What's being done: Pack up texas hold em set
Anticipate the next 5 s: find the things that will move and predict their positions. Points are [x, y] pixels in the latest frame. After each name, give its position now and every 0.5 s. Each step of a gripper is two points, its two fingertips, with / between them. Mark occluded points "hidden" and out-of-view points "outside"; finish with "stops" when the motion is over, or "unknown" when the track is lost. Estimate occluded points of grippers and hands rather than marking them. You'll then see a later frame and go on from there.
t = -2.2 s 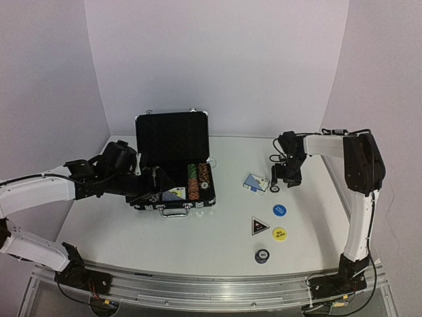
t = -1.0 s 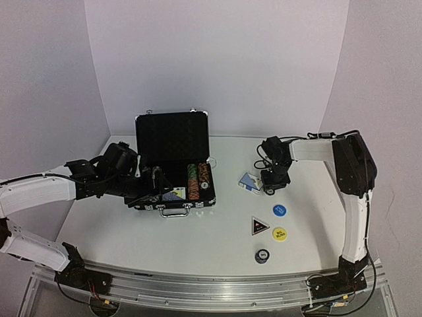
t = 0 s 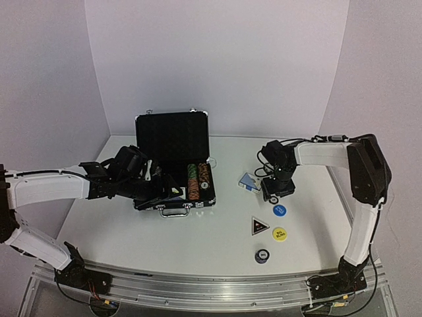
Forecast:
black poker chip: [274, 200] [274, 200] [274, 200] [269, 197] [293, 184] [305, 178] [304, 181] [302, 186] [299, 192] [297, 211] [297, 213]
robot's left gripper: [160, 202]/[182, 193] [160, 203]/[182, 194] [161, 204]/[183, 195] [165, 206]/[187, 197] [181, 200]/[201, 189] [179, 201]/[199, 191] [166, 199]/[188, 189] [163, 200]/[185, 190] [163, 201]/[186, 192] stops
robot's right gripper: [266, 199]/[280, 196] [269, 201]/[280, 200] [270, 201]/[278, 200] [266, 197]/[273, 195] [250, 199]/[260, 195] [291, 170]/[312, 174] [297, 171]/[311, 174] [300, 177]/[306, 179] [296, 187]/[302, 188] [291, 208]/[303, 211] [291, 211]/[304, 214]

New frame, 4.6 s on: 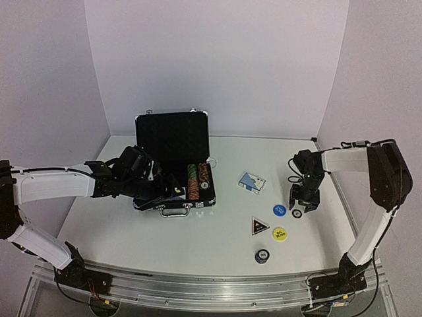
black poker chip: [297, 213] [297, 213] [295, 213] [293, 213] [302, 209] [316, 208] [322, 208] [322, 208] [322, 208] [321, 208] [316, 211]
robot's left gripper: [161, 203]/[183, 193] [161, 203]/[183, 193] [160, 206]/[182, 196] [160, 206]/[182, 196] [162, 205]/[184, 194] [176, 205]/[197, 195] [174, 207]/[194, 197] [170, 207]/[190, 196] [168, 205]/[188, 195] stops
robot's right gripper: [291, 208]/[305, 211] [291, 213]/[303, 215] [289, 213]/[300, 214] [290, 212]/[298, 213] [290, 206]/[298, 208] [278, 204]/[292, 204] [312, 201]/[329, 207] [316, 205]/[328, 210] [316, 205]/[326, 210] [317, 206]/[324, 209] [308, 207]/[315, 211]

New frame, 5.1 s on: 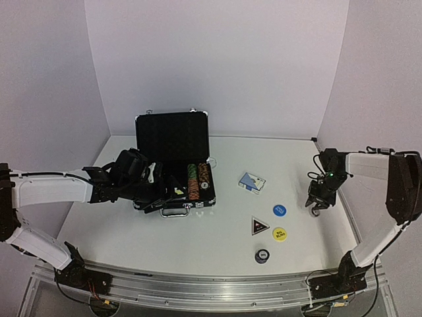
black poker chip: [315, 212] [352, 225] stops
robot's left gripper: [167, 205]/[187, 194] [169, 210]/[190, 200] [169, 208]/[189, 199] [170, 206]/[191, 197] [166, 209]/[187, 200] [165, 209]/[187, 200] [165, 209]/[187, 200] [166, 210]/[188, 200] [178, 215]/[197, 205] [211, 231]/[223, 218] [226, 245]/[235, 233]
robot's right gripper: [307, 205]/[314, 208] [304, 203]/[316, 208] [302, 200]/[322, 207] [256, 234]/[279, 227] [250, 254]/[269, 245] [253, 259]/[266, 252] [255, 262]/[266, 256] [256, 263]/[265, 259] [250, 258]/[258, 253] [241, 252]/[250, 247] [238, 251]/[246, 245]

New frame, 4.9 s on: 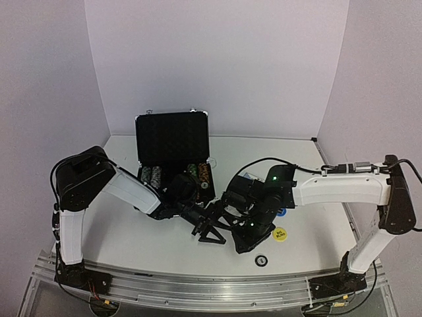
stack of dark poker chips: hidden hidden hidden hidden hidden hidden hidden [178, 157] [138, 160] [137, 189] [142, 194]
robot's left gripper: [225, 242]/[235, 229] [227, 248]/[234, 235] [230, 255]/[235, 244] [229, 257]/[233, 249] [230, 252]/[231, 249] [230, 255]/[231, 252] [218, 215]/[220, 214] [195, 164]/[197, 168] [137, 159]/[137, 163] [135, 187]/[134, 190] [141, 191]/[140, 195]
robot's right gripper: [239, 251]/[247, 245] [238, 253]/[245, 246] [231, 254]/[239, 247] [228, 257]/[235, 249] [226, 254]/[232, 246] [221, 258]/[237, 237] [228, 243]/[243, 218] [249, 190]/[276, 177] [249, 187]/[276, 180] [257, 178]/[285, 177] [260, 180]/[289, 181]

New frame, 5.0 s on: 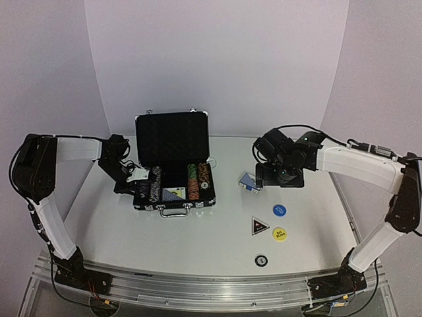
robot's left gripper: [141, 191]/[140, 195] [143, 193]/[142, 199] [144, 190]/[143, 196] [144, 185]/[143, 190] [149, 156]/[148, 177] [133, 142]/[149, 156] [108, 195]/[132, 187] [118, 211]/[140, 201] [119, 213]/[141, 203] [121, 212]/[142, 202] [122, 208]/[143, 198]
robot's right gripper: [260, 180]/[289, 181] [262, 182]/[290, 182] [262, 183]/[290, 183] [262, 184]/[290, 184] [262, 189]/[290, 188] [258, 202]/[285, 198] [257, 204]/[284, 200] [260, 210]/[287, 205] stops

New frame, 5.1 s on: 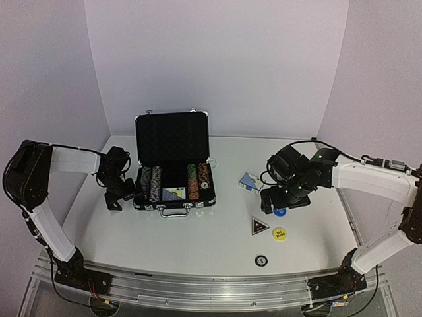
robot's left gripper: [121, 209]/[143, 199] [119, 204]/[142, 194] [133, 169]/[151, 158] [154, 177]/[170, 169] [154, 181]/[170, 172] [153, 181]/[170, 173] [152, 187]/[169, 178] [174, 204]/[186, 193] [211, 219]/[220, 208] [215, 223]/[221, 216] [217, 229]/[221, 223]
robot's right gripper: [262, 208]/[289, 203] [264, 210]/[290, 205] [263, 224]/[287, 220] [248, 257]/[269, 248] [253, 265]/[270, 258] [254, 265]/[265, 260] [254, 264]/[263, 260] [235, 242]/[243, 237] [224, 231]/[231, 225] [222, 231]/[229, 224] [219, 230]/[226, 223]

